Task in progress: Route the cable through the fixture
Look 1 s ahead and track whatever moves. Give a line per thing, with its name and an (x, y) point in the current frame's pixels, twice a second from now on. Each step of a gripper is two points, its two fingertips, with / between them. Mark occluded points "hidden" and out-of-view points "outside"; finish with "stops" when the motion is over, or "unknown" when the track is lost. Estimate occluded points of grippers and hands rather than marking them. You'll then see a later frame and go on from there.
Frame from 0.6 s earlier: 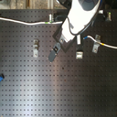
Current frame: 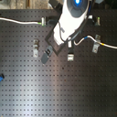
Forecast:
white cable with colored tape marks: (62, 28) (60, 28) (58, 29)
robot's right gripper: (68, 29)/(69, 28) (63, 29)/(63, 28) (60, 28)/(60, 27)

